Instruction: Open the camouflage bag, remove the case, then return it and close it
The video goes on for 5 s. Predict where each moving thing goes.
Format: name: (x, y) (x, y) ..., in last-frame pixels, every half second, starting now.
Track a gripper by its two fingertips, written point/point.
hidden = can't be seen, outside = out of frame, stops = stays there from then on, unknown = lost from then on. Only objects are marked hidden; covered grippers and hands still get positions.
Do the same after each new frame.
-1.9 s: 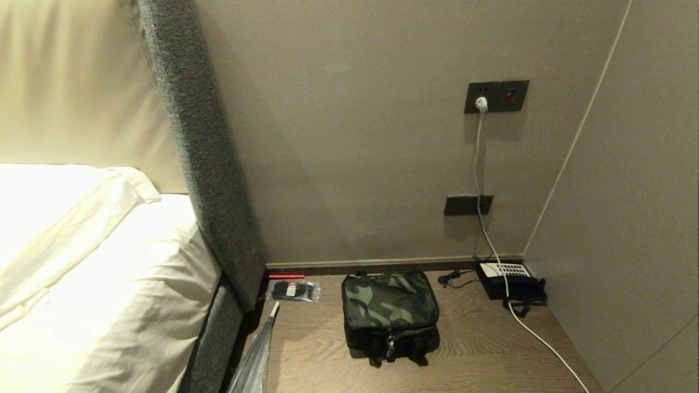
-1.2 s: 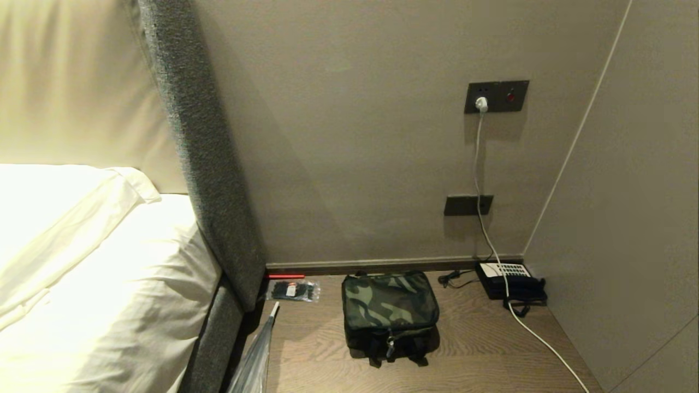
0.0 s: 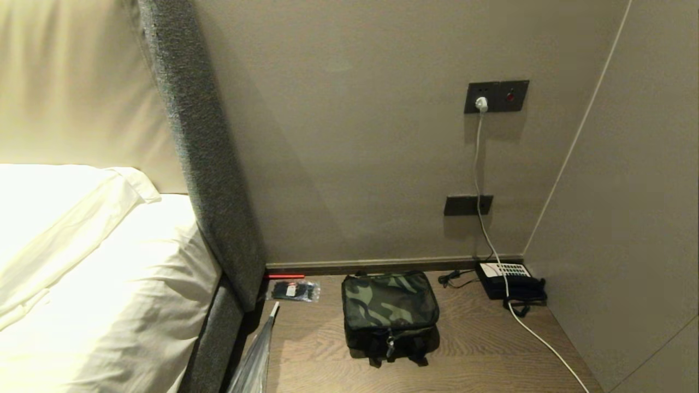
camouflage bag: (391, 314) (391, 314) (391, 305) (391, 290) (392, 274) (393, 258) (395, 242) (398, 226) (401, 210) (404, 194) (408, 179)

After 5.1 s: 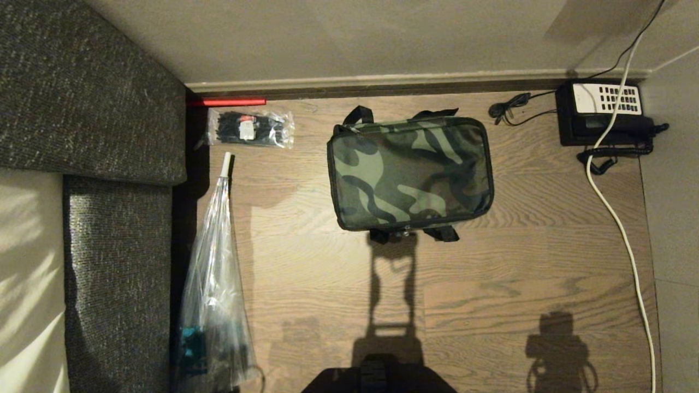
robot's right gripper: outside outside outside outside (612, 284)/(613, 284) (470, 270)/(471, 270) (434, 281)/(435, 281) (419, 275)/(420, 274) (404, 271)/(418, 264) (394, 261)/(423, 249) (386, 251)/(421, 241)

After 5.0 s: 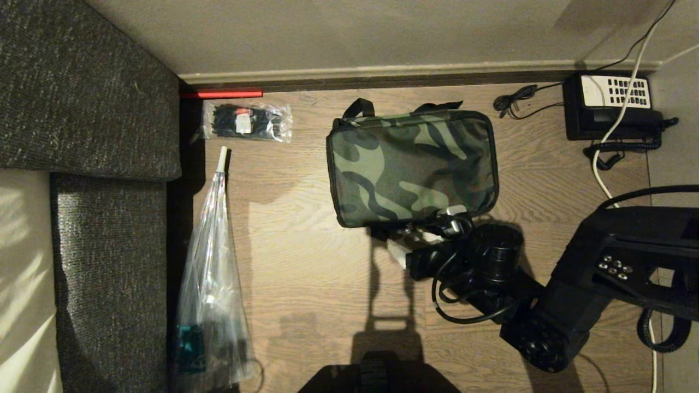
robot's right gripper: (386, 251)/(421, 241) (387, 244)/(423, 234) (385, 238)/(422, 229) (393, 236)/(417, 231) (406, 235)/(407, 235) (412, 243)/(413, 242) (423, 248)/(424, 247) (431, 249)/(432, 248) (435, 249)/(436, 249) (443, 247)/(444, 247) (456, 245)/(457, 245)

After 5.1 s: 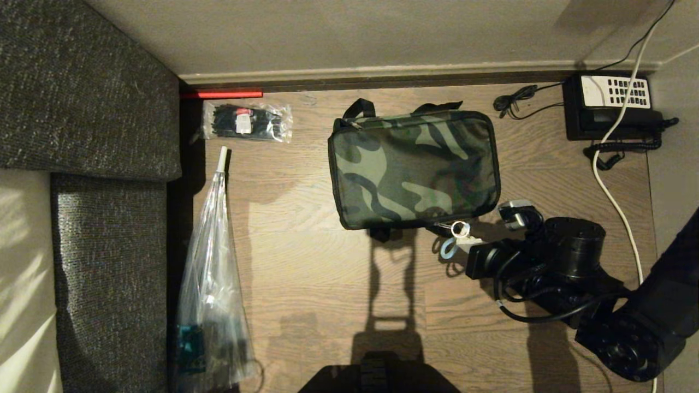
robot's right gripper: (458, 245)/(459, 245) (475, 244)/(476, 244) (492, 244)/(493, 244) (505, 240)/(506, 240) (507, 240)/(508, 240) (507, 233)/(508, 233) (507, 221)/(508, 221) (509, 216)/(510, 215) (506, 207)/(507, 207) (506, 202)/(507, 202) (505, 190)/(506, 190)

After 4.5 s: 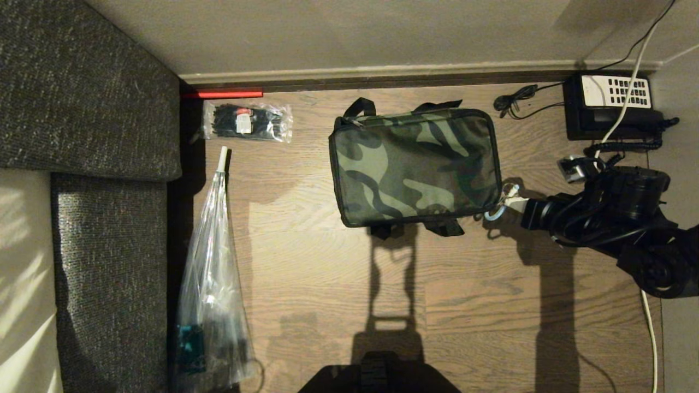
robot's right gripper: (506, 203)/(507, 203) (505, 191)/(506, 191) (502, 182)/(502, 182) (502, 174)/(503, 174) (502, 166)/(503, 166) (499, 157)/(500, 157) (490, 147)/(491, 147) (488, 137)/(488, 137) (486, 132)/(487, 132) (485, 123)/(486, 123) (484, 113)/(484, 113)

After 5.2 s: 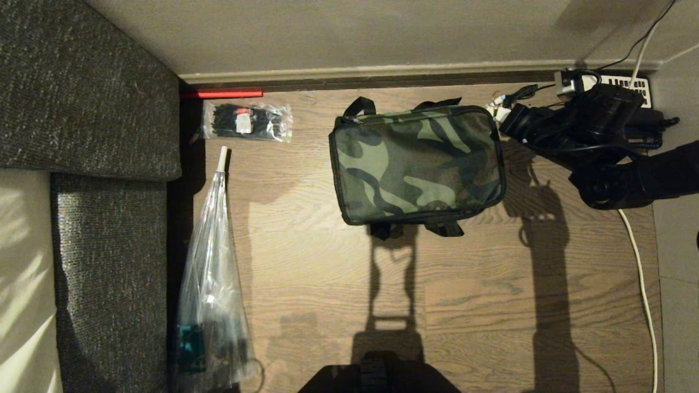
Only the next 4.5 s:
robot's right gripper: (483, 110)/(484, 111) (481, 102)/(482, 103) (481, 102)/(484, 104) (480, 110)/(496, 119) (507, 151)/(534, 156) (518, 166)/(536, 184) (499, 174)/(511, 203) (481, 178)/(493, 206) (480, 189)/(496, 215) (474, 197)/(492, 217)

